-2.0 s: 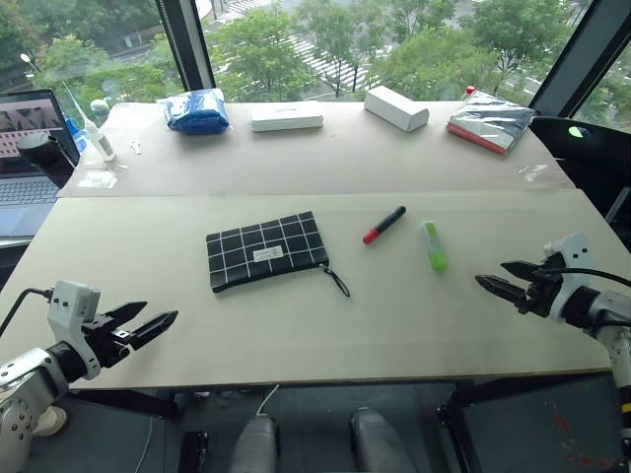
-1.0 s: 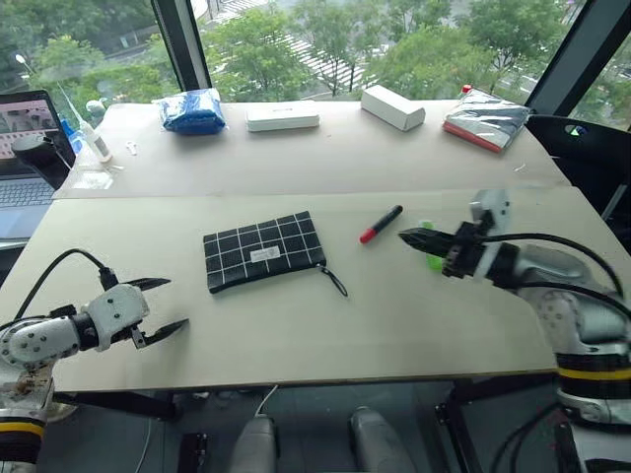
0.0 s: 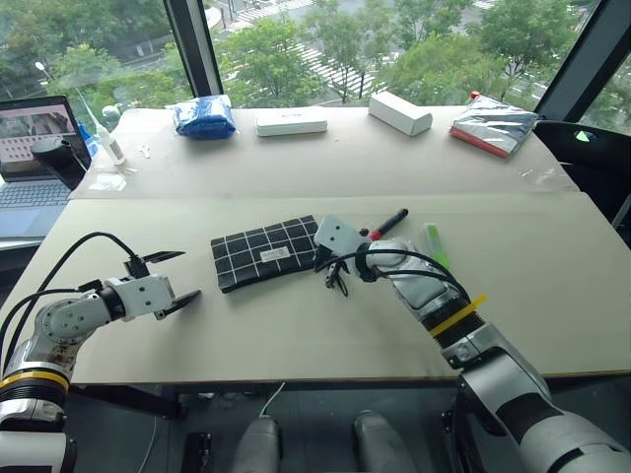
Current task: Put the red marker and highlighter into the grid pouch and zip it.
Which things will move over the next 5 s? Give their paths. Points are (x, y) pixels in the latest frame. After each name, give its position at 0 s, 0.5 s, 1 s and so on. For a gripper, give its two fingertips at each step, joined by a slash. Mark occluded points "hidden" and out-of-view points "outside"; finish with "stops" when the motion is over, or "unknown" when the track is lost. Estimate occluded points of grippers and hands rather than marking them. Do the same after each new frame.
black grid pouch: (268, 253) (270, 254) (270, 253) (270, 252) (271, 251) (275, 243) (278, 232) (280, 230) (281, 229) (287, 233) (290, 234)
green highlighter: (437, 248) (439, 248) (439, 248) (439, 248) (439, 248) (437, 247) (429, 243) hidden hidden (426, 241) (429, 243)
left gripper: (185, 252)/(201, 291) (191, 252)/(205, 291) (222, 259)/(229, 286) (248, 267)/(250, 280) (266, 272)/(265, 276) (266, 263)/(265, 267) (267, 249)/(267, 253) (269, 246)/(269, 250) (271, 243)/(271, 247) stops
right gripper: (314, 260)/(317, 256) (314, 262)/(317, 258) (315, 262)/(318, 258) (315, 262)/(318, 258) (317, 260)/(319, 256) (329, 155)/(344, 146) (332, 214)/(348, 202) (326, 218)/(336, 206) (319, 222)/(324, 211) (284, 250)/(288, 245) (292, 258)/(298, 250)

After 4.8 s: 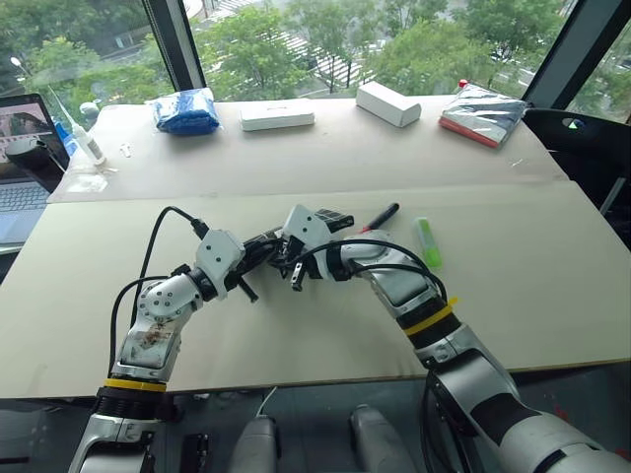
green highlighter: (428, 242) (430, 243) (431, 243) (431, 244) (428, 246) (421, 242) (386, 229) (360, 230) (355, 231) (356, 230) (331, 236)
right gripper: (268, 262)/(273, 255) (328, 253)/(336, 242) (387, 243)/(399, 229) (415, 243)/(424, 228) (415, 250)/(421, 235) (415, 250)/(423, 237) (388, 240)/(394, 224) (364, 240)/(368, 223) (357, 240)/(361, 223) (357, 237)/(363, 222) (333, 245)/(338, 228)

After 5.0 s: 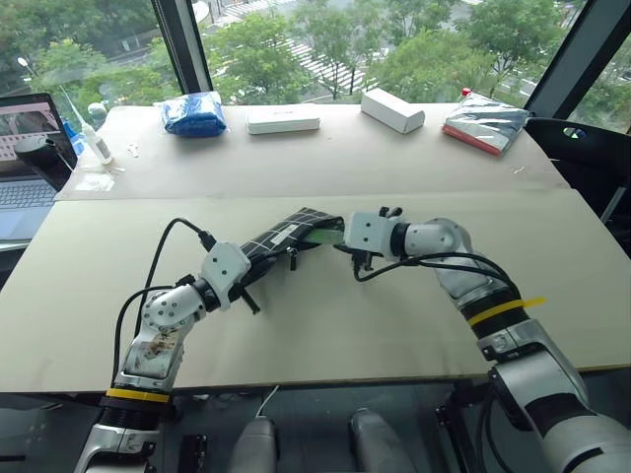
red and black marker: (382, 226) (381, 226) (381, 226) (378, 226) (379, 225) (381, 224) hidden hidden (371, 206) (353, 210) (337, 226)
right gripper: (333, 245)/(338, 228) (336, 237)/(345, 211) (339, 228)/(352, 195) (347, 198)/(372, 169) (350, 208)/(389, 194) (356, 219)/(403, 215) (369, 225)/(388, 222) (373, 220)/(387, 218) (370, 211)/(379, 204) (357, 216)/(361, 204) (341, 228)/(344, 215)

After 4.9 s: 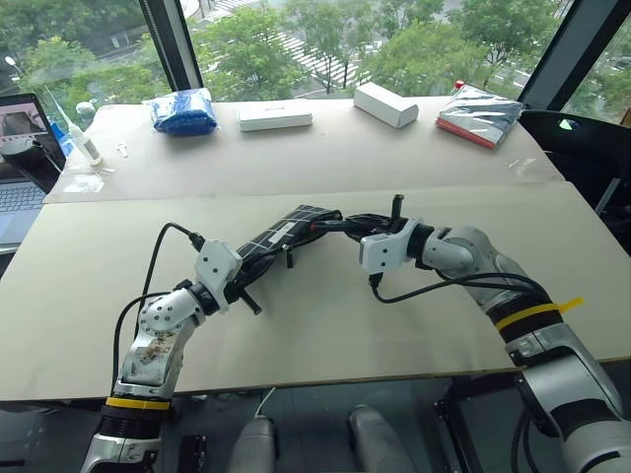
black grid pouch: (283, 236) (286, 238) (288, 239) (291, 241) (294, 243) (294, 241) (295, 241) (298, 240) (313, 247) (325, 256) (330, 266)
red and black marker: (339, 226) (327, 229) (316, 232) (309, 236) (310, 237) hidden hidden hidden hidden hidden hidden
left gripper: (274, 255)/(274, 259) (276, 255)/(276, 259) (279, 255)/(279, 259) (281, 256)/(281, 260) (282, 256)/(282, 260) (282, 256)/(282, 260) (283, 256)/(283, 260) (285, 256)/(285, 260) (297, 257)/(296, 262) (308, 258)/(310, 272) (315, 258)/(325, 293)
right gripper: (342, 230)/(344, 218) (338, 223)/(343, 205) (334, 217)/(341, 191) (325, 248)/(335, 222) (302, 289)/(313, 267) (287, 265)/(295, 251) (314, 249)/(316, 245) (358, 232)/(361, 228) (384, 259)/(397, 245) (417, 277)/(433, 259) (431, 290)/(447, 271)

